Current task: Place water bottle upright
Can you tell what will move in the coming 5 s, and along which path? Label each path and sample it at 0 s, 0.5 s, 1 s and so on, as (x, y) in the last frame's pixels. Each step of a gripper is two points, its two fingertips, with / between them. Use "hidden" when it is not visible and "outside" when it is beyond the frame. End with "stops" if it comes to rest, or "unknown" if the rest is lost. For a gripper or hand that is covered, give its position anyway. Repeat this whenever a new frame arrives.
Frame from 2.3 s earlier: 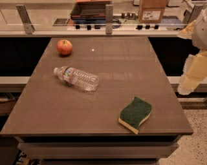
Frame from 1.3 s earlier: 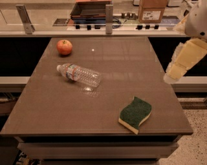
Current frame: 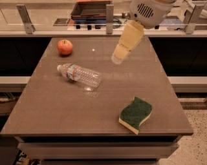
robot gripper with yellow fingers: (116, 62)/(136, 21) (100, 64)/(123, 26) (89, 65)/(116, 31) (82, 68)/(110, 38) (74, 73)/(101, 45) (68, 79)/(96, 49) (60, 84)/(90, 53) (58, 87)/(88, 57) (59, 89)/(87, 60) (63, 88)/(85, 64) (67, 86)/(82, 68)

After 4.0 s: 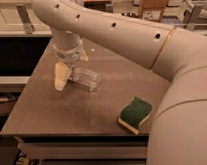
clear plastic water bottle: (80, 76) (79, 77) (78, 78) (77, 79) (77, 79) (78, 78) (84, 73) (87, 69) (89, 62) (88, 56) (85, 50)
robot gripper with yellow fingers: (59, 89)/(87, 60) (63, 88)/(85, 64) (67, 86)/(82, 68) (70, 85)/(80, 70) (70, 84)/(80, 71) (71, 83)/(82, 70) (76, 79)/(87, 66) (79, 74)/(89, 62) (80, 67)/(89, 56) (78, 60)/(86, 50) (75, 55)/(83, 45)

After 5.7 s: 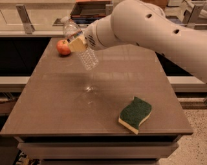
clear plastic water bottle: (81, 44) (76, 43) (72, 44) (70, 47) (69, 50) (69, 53) stops
robot gripper with yellow fingers: (69, 49)/(79, 40) (65, 48)/(75, 39) (62, 49)/(72, 39) (60, 51)/(71, 40) (59, 54)/(71, 43) (59, 56)/(72, 45) (59, 57)/(72, 46) (59, 57)/(72, 47) (60, 56)/(72, 47) (60, 57)/(73, 47) (59, 58)/(75, 47)

